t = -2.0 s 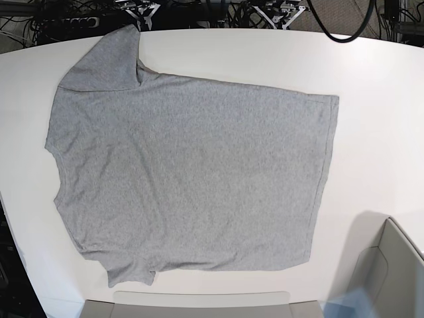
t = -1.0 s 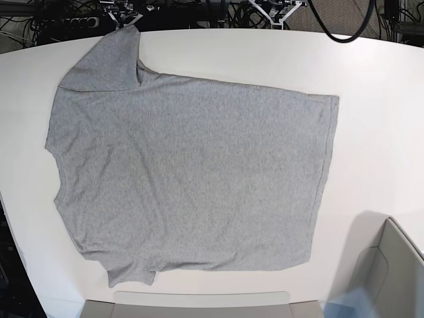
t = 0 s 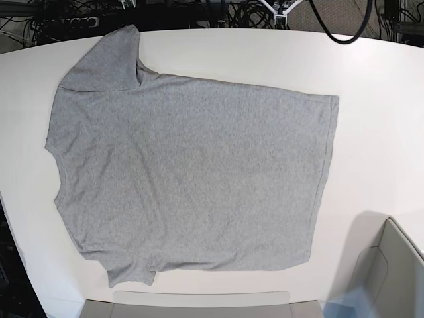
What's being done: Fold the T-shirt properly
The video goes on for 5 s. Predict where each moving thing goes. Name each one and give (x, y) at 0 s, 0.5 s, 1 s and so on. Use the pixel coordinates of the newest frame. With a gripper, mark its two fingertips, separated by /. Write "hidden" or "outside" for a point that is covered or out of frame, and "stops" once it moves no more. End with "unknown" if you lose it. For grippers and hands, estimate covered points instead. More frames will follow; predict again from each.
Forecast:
robot's left gripper: (274, 1)/(274, 1) outside outside (345, 9)/(344, 9) (367, 51)/(367, 51) (369, 96)/(368, 96) (365, 105)/(360, 106) (363, 110)/(358, 110) (363, 114)/(358, 114) (354, 108)/(345, 111) (350, 104)/(343, 108)
robot's right gripper: outside outside outside (87, 14)/(86, 14) (86, 61)/(85, 61) (85, 92)/(77, 94) (99, 62)/(90, 60) (78, 51)/(72, 46) (93, 61)/(87, 56) stops

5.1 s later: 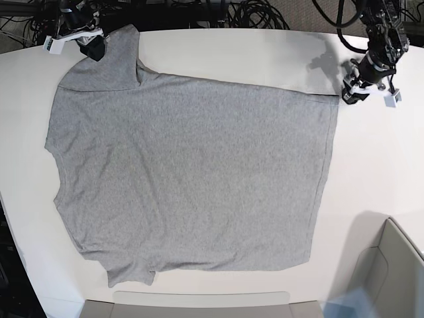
grey T-shirt: (185, 168) (185, 168) (188, 165) (201, 150) (207, 148) (206, 160) (207, 169) (207, 177) stops
robot's left gripper: (349, 96)/(342, 102) (330, 102)/(323, 106) (325, 98)/(324, 98) (345, 72)/(344, 72) (350, 94)/(349, 94) (346, 118)/(346, 119) (343, 134)/(343, 135) (349, 148)/(348, 148) (349, 155)/(349, 156) (340, 158)/(336, 161) (346, 156)/(340, 159)
robot's right gripper: (95, 59)/(89, 54) (94, 59)/(88, 55) (92, 57)/(92, 56) (83, 51)/(82, 51) (88, 75)/(87, 74) (79, 104)/(78, 104) (89, 137)/(88, 137) (83, 153)/(82, 153) (87, 170)/(87, 169) (90, 178)/(83, 177) (69, 167)/(56, 165)

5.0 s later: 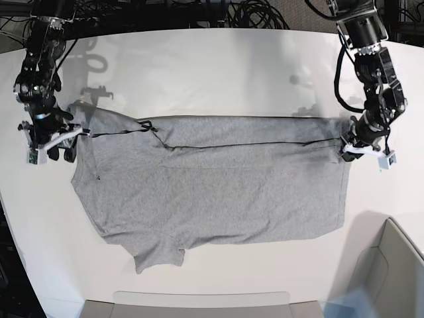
grey T-shirt: (207, 180) (207, 180) (207, 180) (207, 180) (207, 180) (209, 162) (224, 134) (228, 124) (230, 119) stops
robot's left gripper: (346, 156)/(340, 159) (345, 137)/(339, 140) (358, 132)/(352, 137) (347, 126)/(341, 131) (334, 130)/(332, 131) (347, 109)/(346, 110) (370, 69)/(369, 70) (372, 57)/(371, 58) (376, 71)/(370, 73) (391, 74)/(385, 77) (387, 114)/(381, 117)
robot's right gripper: (69, 167)/(56, 165) (63, 116)/(54, 111) (69, 125)/(61, 119) (71, 125)/(62, 120) (80, 126)/(78, 126) (75, 101)/(73, 101) (86, 74)/(84, 74) (88, 65)/(87, 65) (97, 72)/(85, 72) (65, 75)/(53, 74) (121, 175)/(107, 177)

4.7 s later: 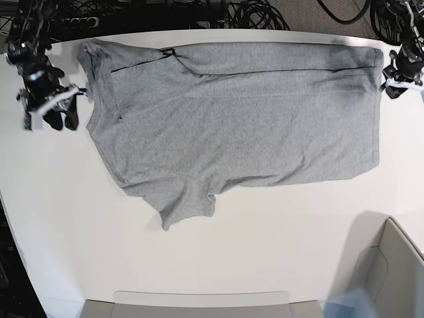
grey T-shirt: (230, 118) (230, 118) (232, 114) (233, 114) (233, 114) (233, 114) (233, 114) (233, 114) (233, 114) (233, 116) (235, 125)
robot's left gripper: (390, 92)/(384, 95) (387, 114)/(381, 117) (387, 114)/(381, 117) (375, 121)/(369, 123) (375, 120)/(369, 123) (374, 144)/(368, 148) (374, 165)/(368, 168) (374, 159)/(367, 162) (362, 159)/(354, 162) (358, 170)/(357, 171) (370, 182)/(369, 182)
robot's right gripper: (73, 126)/(60, 125) (133, 189)/(120, 190) (126, 145)/(114, 146) (125, 201)/(112, 201) (144, 184)/(132, 185) (159, 182)/(147, 184) (157, 181)/(145, 183) (153, 181)/(141, 183) (153, 181)/(142, 183) (144, 188)/(143, 188) (139, 201)/(139, 202)

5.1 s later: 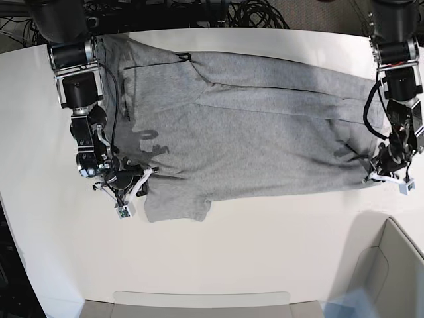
grey T-shirt: (235, 127) (235, 121) (236, 114) (236, 108) (235, 104) (234, 99) (233, 95) stops
robot's left gripper: (369, 178)/(368, 178) (373, 169)/(372, 170) (371, 169)/(370, 169) (370, 160)/(369, 161) (379, 144)/(378, 144) (377, 136)/(375, 136) (382, 125)/(381, 125) (377, 101)/(373, 102) (391, 111)/(380, 111) (392, 118)/(384, 121) (386, 110)/(377, 112)
robot's right gripper: (141, 195)/(141, 195) (138, 187)/(138, 187) (125, 178)/(125, 178) (117, 162)/(116, 162) (121, 144)/(121, 144) (112, 126)/(112, 126) (115, 107)/(114, 107) (114, 93)/(114, 93) (118, 94)/(108, 95) stops

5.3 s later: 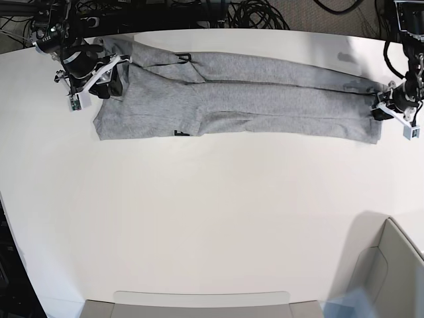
grey T-shirt: (230, 94) (227, 94) (234, 97) (244, 100) (234, 99) (226, 98) (218, 97) (214, 97) stops
robot's left gripper: (378, 107)/(369, 108) (357, 101)/(354, 100) (381, 112)/(379, 112) (398, 123)/(395, 123) (355, 118)/(352, 117) (298, 104)/(295, 102) (277, 105)/(274, 104) (263, 102)/(257, 100) (262, 103)/(259, 102) (248, 77)/(247, 76) (249, 79)/(247, 79)
robot's right gripper: (116, 95)/(106, 97) (114, 95)/(104, 97) (114, 97)/(104, 99) (114, 95)/(104, 97) (115, 96)/(105, 98) (115, 97)/(105, 98) (115, 96)/(105, 98) (115, 97)/(105, 98) (115, 98)/(105, 99) (124, 110)/(113, 110) (128, 98)/(117, 96)

